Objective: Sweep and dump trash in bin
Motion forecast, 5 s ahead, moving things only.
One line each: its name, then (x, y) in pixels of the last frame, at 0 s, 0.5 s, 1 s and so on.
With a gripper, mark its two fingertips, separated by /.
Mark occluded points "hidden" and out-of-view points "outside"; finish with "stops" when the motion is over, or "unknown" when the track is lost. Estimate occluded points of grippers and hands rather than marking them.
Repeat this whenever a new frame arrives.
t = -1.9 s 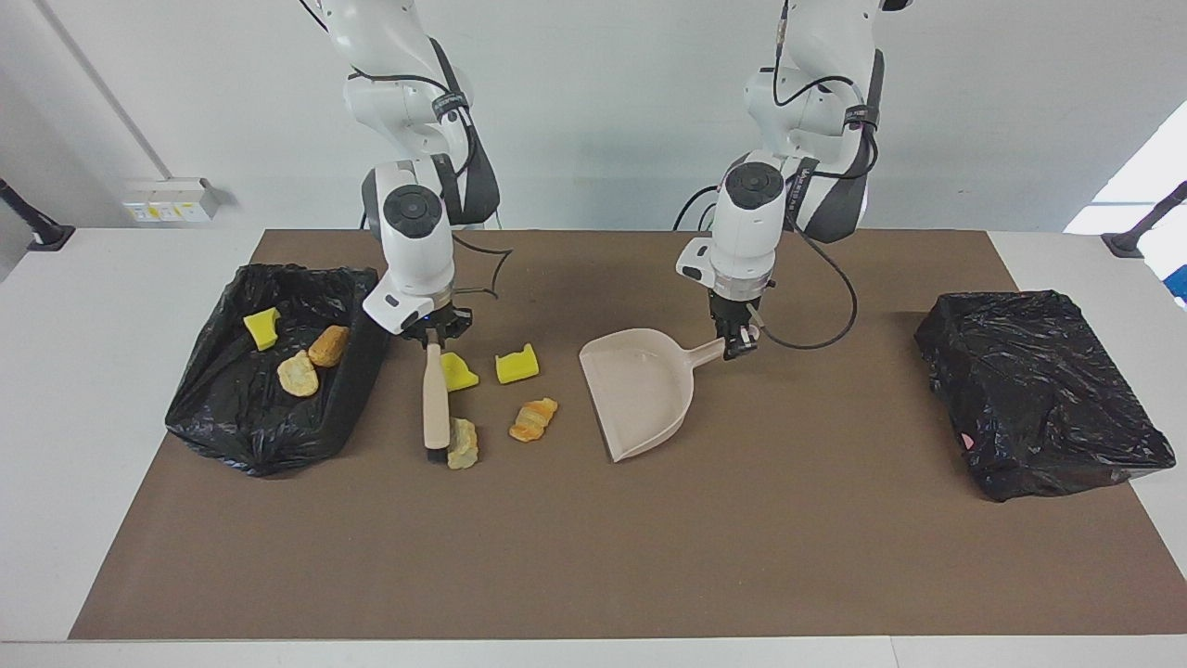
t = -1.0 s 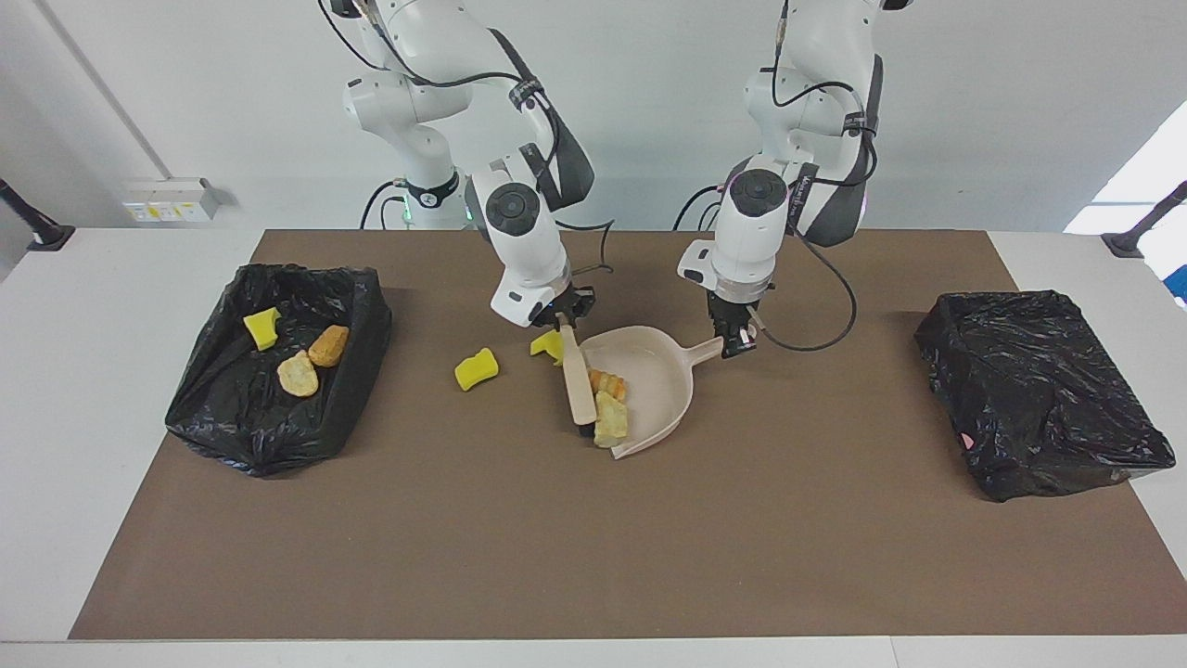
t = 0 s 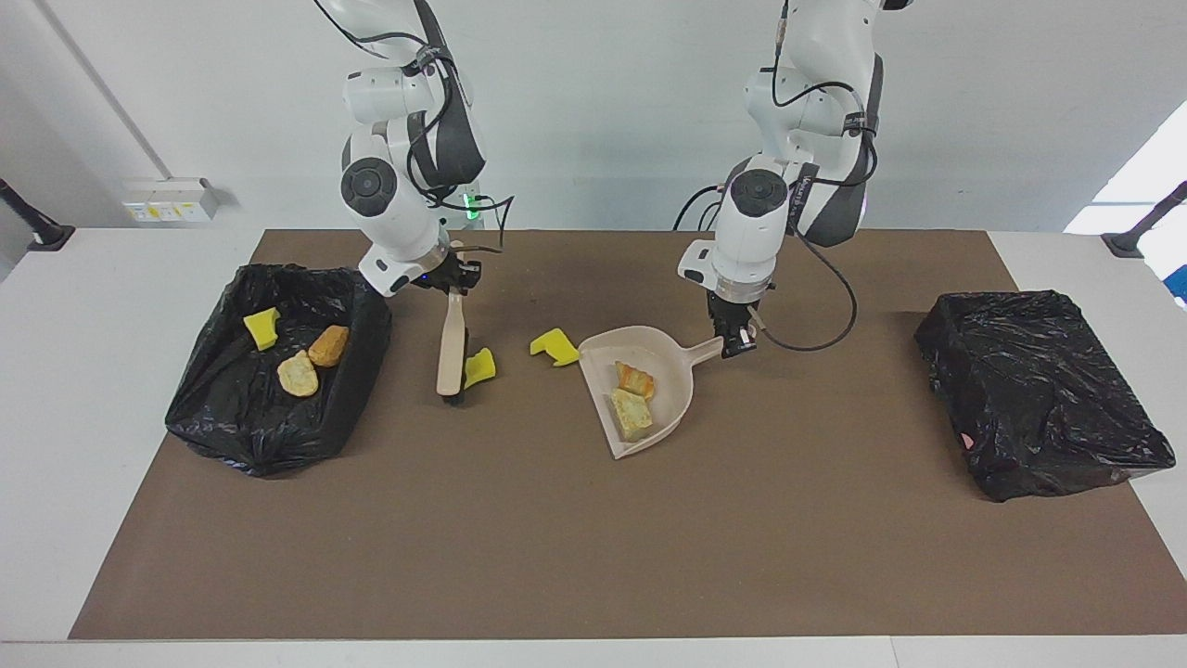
beige hand brush: (452, 340) (461, 343) (491, 345) (551, 340) (607, 338) (617, 330) (605, 326) (605, 302) (613, 269) (628, 270) (644, 276)
beige dustpan: (642, 384) (642, 384) (642, 384) (642, 384) (642, 384) (642, 387) (644, 393) (705, 405) (791, 419) (888, 392) (986, 359)
yellow sponge piece: (477, 367) (474, 364) (501, 364) (564, 359) (597, 342) (602, 353) (594, 367) (646, 389) (725, 414) (822, 386) (921, 350)
yellow sponge piece: (555, 347) (555, 347) (555, 347) (572, 342) (632, 347) (642, 348) (642, 357) (691, 371) (763, 386) (853, 360) (946, 327)
small orange croissant: (634, 380) (634, 380) (634, 380) (634, 380) (646, 384) (649, 387) (650, 392) (708, 403) (789, 418) (885, 389) (982, 355)
pale bread piece: (629, 414) (627, 415) (627, 416) (627, 416) (627, 416) (629, 419) (636, 428) (708, 443) (809, 462) (911, 432) (1013, 396)
robot's left gripper: (719, 343)/(726, 356) (719, 343)/(726, 356) (719, 343)/(726, 356) (719, 343)/(726, 356) (718, 343)/(725, 356) (714, 341)/(723, 354) (714, 341)/(724, 354) (731, 347)/(744, 358) (808, 343)/(826, 352) (931, 295)/(951, 304) (1024, 262)/(1044, 271)
robot's right gripper: (445, 294)/(458, 294) (450, 297)/(462, 297) (499, 302)/(512, 300) (566, 294)/(579, 292) (606, 284)/(619, 280) (602, 281)/(616, 277) (588, 280)/(602, 275) (559, 243)/(573, 241) (594, 224)/(607, 223) (621, 226)/(634, 225) (634, 244)/(646, 243)

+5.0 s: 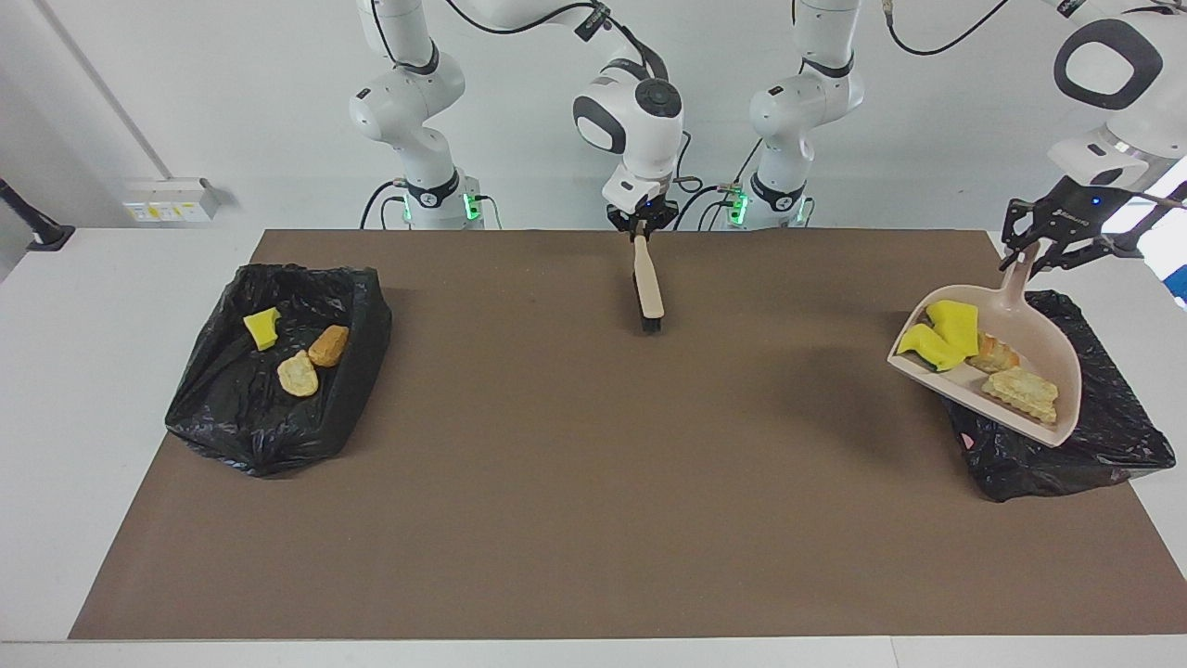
beige dustpan: (994, 356) (1100, 324) (1112, 342) (1116, 337) (1124, 335) (1129, 338) (1133, 341) (1136, 345) (1104, 355) (983, 379) (786, 410)
yellow sponge piece: (929, 347) (1028, 310) (1047, 325) (1050, 320) (1045, 323) (1026, 327) (1009, 328) (1017, 328) (1018, 328) hidden (1018, 328)
yellow sponge piece: (953, 325) (1058, 296) (1082, 314) (1090, 312) (1090, 320) (1061, 334) (1034, 345) (1042, 357) (1044, 358) hidden (1044, 358)
small orange croissant: (990, 353) (1097, 323) (1119, 340) (1125, 340) (1113, 353) (1078, 372) (1050, 385) (1050, 386) (1050, 386) hidden (1050, 386)
pale bread piece: (1022, 393) (1120, 357) (1128, 381) (1123, 380) (1094, 398) (1071, 420) (1065, 430) stops
robot's left gripper: (1028, 260)/(1049, 269) (1126, 243)/(1148, 252) outside outside outside outside outside outside (1170, 240)/outside (989, 271)/(1013, 275) (769, 319)/(789, 322)
robot's right gripper: (633, 245)/(645, 244) (625, 241)/(654, 241) (592, 218)/(642, 217) (522, 217)/(579, 207) (420, 232)/(482, 217) (330, 238)/(398, 228) (269, 218)/(338, 216) stops

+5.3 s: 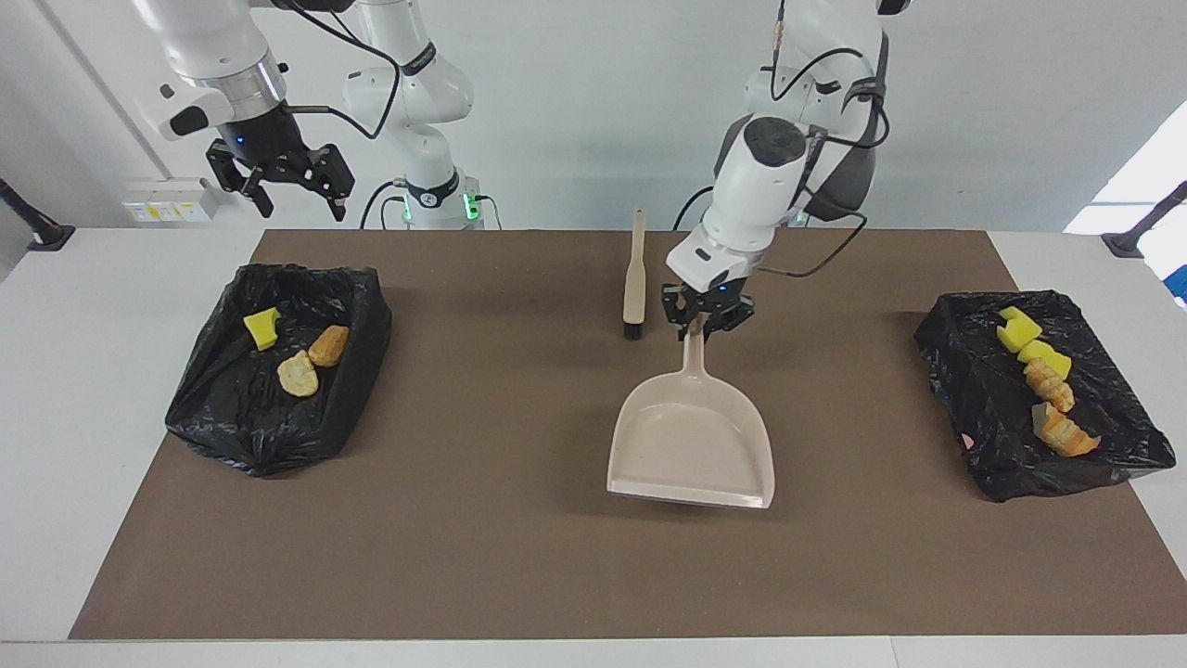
beige dustpan: (692, 430) (638, 446) stops
robot's left gripper: (688, 337)/(706, 340) (635, 356)/(652, 359) (631, 364)/(648, 366) (623, 370)/(652, 370) (648, 384)/(698, 378) (720, 382)/(771, 374) (819, 357)/(873, 352) (885, 335)/(941, 334) (915, 288)/(977, 287) (943, 239)/(1009, 238) (929, 224)/(995, 224)

